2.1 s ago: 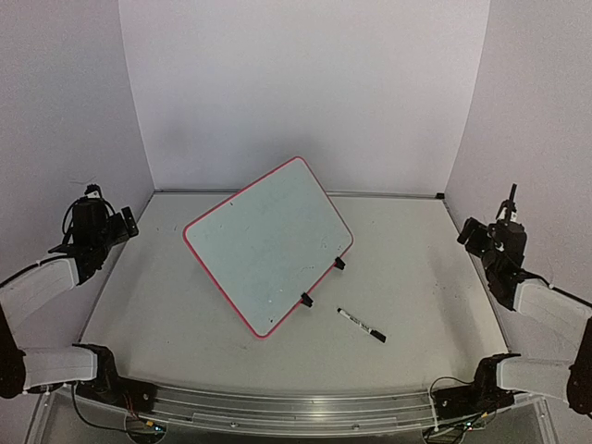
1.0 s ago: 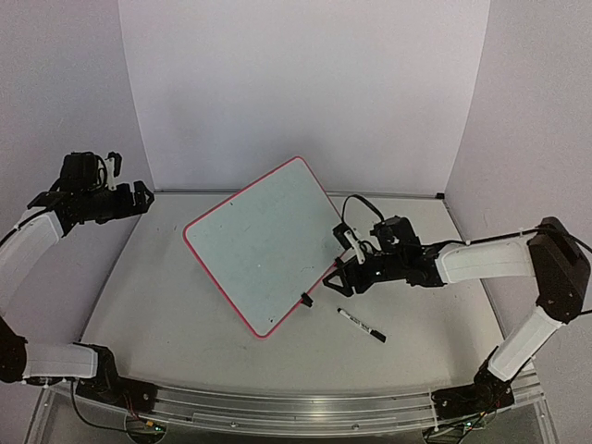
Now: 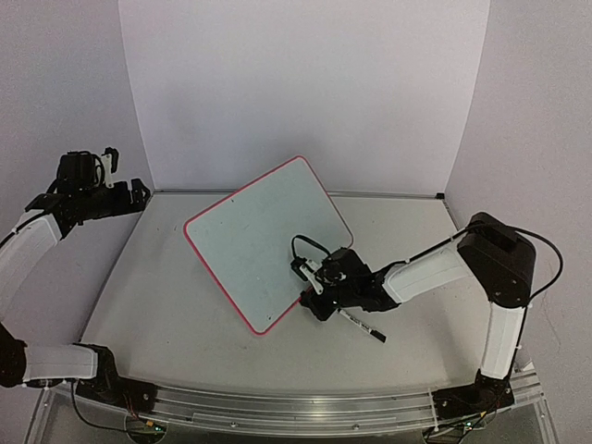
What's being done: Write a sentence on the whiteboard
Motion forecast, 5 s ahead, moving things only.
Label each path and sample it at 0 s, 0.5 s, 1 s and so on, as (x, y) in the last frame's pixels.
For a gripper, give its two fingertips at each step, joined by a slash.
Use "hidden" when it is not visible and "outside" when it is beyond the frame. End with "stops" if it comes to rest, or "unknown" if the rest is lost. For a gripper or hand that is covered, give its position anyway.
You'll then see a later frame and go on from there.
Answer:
red-framed whiteboard: (270, 243) (274, 241) (298, 233) stops
white marker pen: (360, 324) (360, 324) (360, 324) (360, 324) (360, 324) (358, 326) (346, 310) (326, 257) (312, 224) (304, 204) (307, 233)
black marker cap: (378, 336) (378, 336) (378, 336) (378, 336) (378, 336) (375, 339) (358, 329) (331, 285) (312, 253) (299, 234) (293, 260)
left gripper: (150, 193)/(142, 196) (148, 193)/(141, 196) (158, 195)/(151, 197) (182, 218)/(172, 222) (193, 242)/(181, 247) (192, 241)/(181, 246) (201, 235)/(191, 239) (231, 225)/(224, 226) (273, 233)/(269, 231) (301, 240)/(299, 236) (292, 266)/(292, 262)
right gripper: (301, 302)/(305, 294) (296, 310)/(301, 302) (290, 304)/(303, 297) (308, 301)/(319, 294) (338, 315)/(352, 308) (339, 321)/(349, 314) (332, 297)/(338, 293) (317, 239)/(322, 236) (309, 204)/(313, 202) (304, 183)/(308, 181) (309, 211)/(311, 208)

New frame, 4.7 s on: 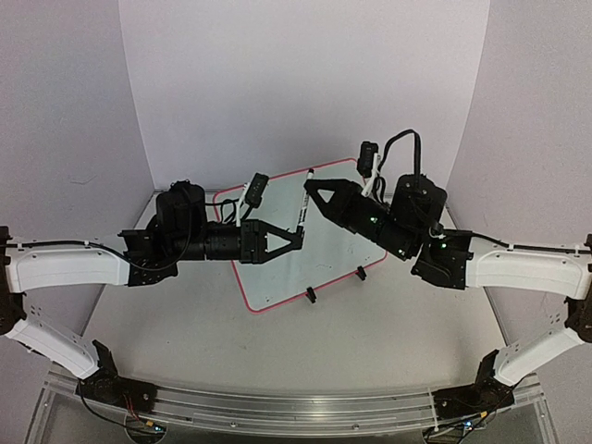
white marker pen: (304, 206) (308, 247) (313, 277) (318, 281) (321, 285) (322, 287) (322, 287) (321, 286) (339, 263) (358, 245) (366, 249)
black marker cap: (300, 237) (289, 272) (283, 298) (287, 301) (289, 306) (288, 308) (287, 307) (287, 305) (278, 307) (257, 304) (216, 292)
left gripper: (302, 242)/(300, 239) (288, 278)/(289, 273) (277, 306)/(282, 299) (281, 309)/(285, 302) (282, 313)/(286, 306) (281, 314)/(285, 308) (280, 314)/(285, 307) (279, 312)/(284, 305) (271, 314)/(276, 308) (253, 311)/(257, 304) (217, 298)/(219, 291)
right gripper: (304, 186)/(308, 183) (312, 223)/(313, 220) (316, 260)/(315, 255) (313, 278)/(311, 273) (310, 291)/(307, 286) (308, 298)/(305, 292) (307, 297)/(305, 292) (306, 296)/(304, 291) (332, 270)/(329, 264) (356, 247)/(355, 243) (362, 251)/(361, 247)

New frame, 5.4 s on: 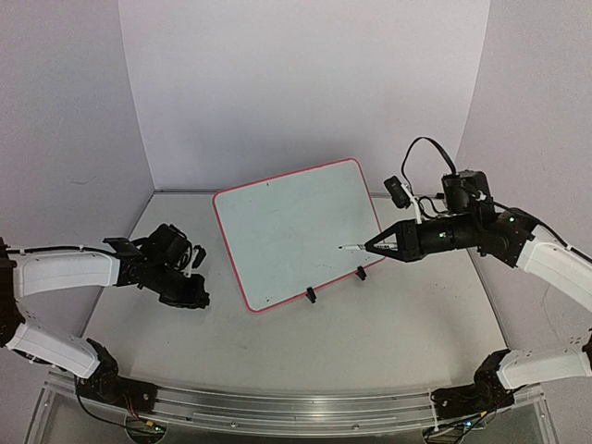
white marker pen: (372, 247) (368, 250) (360, 251) (341, 253) (323, 256) (302, 251) (281, 238) (259, 225) (249, 223) (247, 224) (246, 218)
left gripper: (206, 304)/(207, 296) (212, 307)/(202, 303) (214, 296)/(196, 295) (212, 268)/(197, 269) (209, 241)/(197, 242) (210, 225)/(201, 226) (215, 222)/(210, 222) (221, 220)/(219, 218) stops
right gripper: (366, 249)/(365, 244) (362, 253)/(361, 248) (353, 253)/(352, 249) (335, 256)/(334, 251) (316, 258)/(315, 254) (296, 253)/(296, 249) (275, 240)/(275, 236) (253, 227)/(254, 224) (243, 224)/(244, 221) (243, 225)/(243, 222) (241, 218)/(242, 215)

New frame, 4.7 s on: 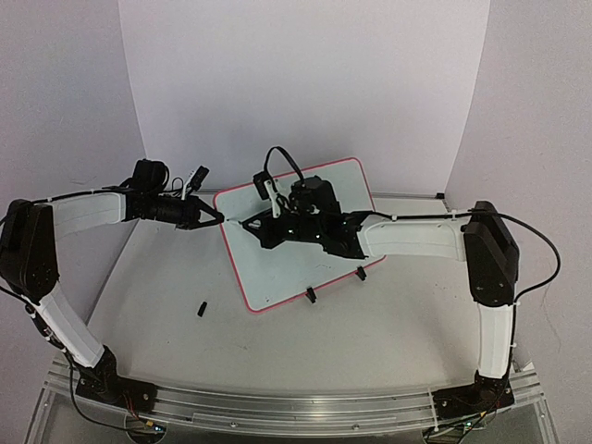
white marker pen: (247, 224) (245, 215) (244, 208) (247, 214) (250, 221) (267, 225) (285, 230) (296, 231) (306, 232) (313, 231) (319, 228)
left gripper: (224, 219)/(222, 216) (224, 219)/(222, 216) (224, 219)/(222, 217) (223, 220)/(222, 217) (223, 220)/(222, 217) (224, 223)/(223, 220) (225, 226)/(225, 223) (231, 231)/(231, 227) (238, 236)/(238, 233) (244, 238)/(243, 235) (252, 240)/(248, 237)
right gripper: (242, 225)/(243, 222) (240, 214)/(242, 212) (239, 207)/(241, 204) (242, 214)/(244, 211) (245, 222)/(247, 218) (262, 226)/(263, 222) (281, 231)/(281, 227) (292, 232)/(292, 228) (302, 234)/(302, 229) (308, 233)/(308, 228) (314, 230)/(314, 226)

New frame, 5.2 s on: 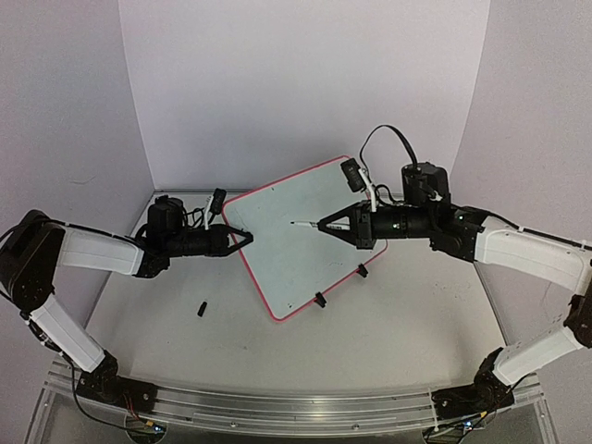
red-framed whiteboard: (302, 236) (309, 241) (316, 250) (333, 264) (350, 269) (360, 269) (361, 271) (360, 271) (360, 271) (357, 271) (354, 272)
white marker pen: (323, 225) (326, 223) (330, 219) (335, 223) (342, 228) (344, 229) (344, 229) (343, 230) (344, 231) (334, 237) (321, 244)
left gripper: (253, 239)/(250, 236) (253, 241)/(251, 238) (255, 241)/(253, 238) (265, 249)/(264, 245) (278, 254)/(278, 250) (279, 271)/(278, 267) (274, 275)/(273, 270) (278, 256)/(276, 251) (284, 250)/(282, 246) (282, 252)/(281, 249) (278, 257)/(277, 254)
right gripper: (317, 227)/(318, 223) (321, 224)/(322, 220) (326, 221)/(326, 216) (331, 224)/(331, 220) (337, 229)/(338, 225) (339, 230)/(339, 226) (339, 231)/(339, 227) (339, 232)/(339, 228) (339, 233)/(339, 228) (329, 239)/(330, 234) (316, 246)/(316, 241)

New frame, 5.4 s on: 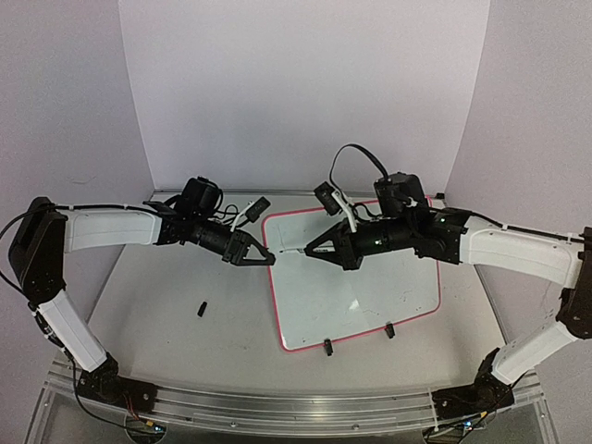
white marker pen: (310, 251) (303, 250) (299, 248) (297, 240) (298, 235) (303, 241) (304, 243) (307, 246) (306, 251) (305, 245) (304, 237)
right gripper: (304, 253)/(304, 248) (298, 253)/(298, 248) (294, 250)/(294, 246) (293, 242)/(293, 238) (293, 237)/(294, 232) (298, 243)/(299, 239) (299, 245)/(300, 241) (301, 247)/(302, 244) (301, 253)/(301, 249) (300, 246)/(300, 242) (300, 239)/(300, 234)

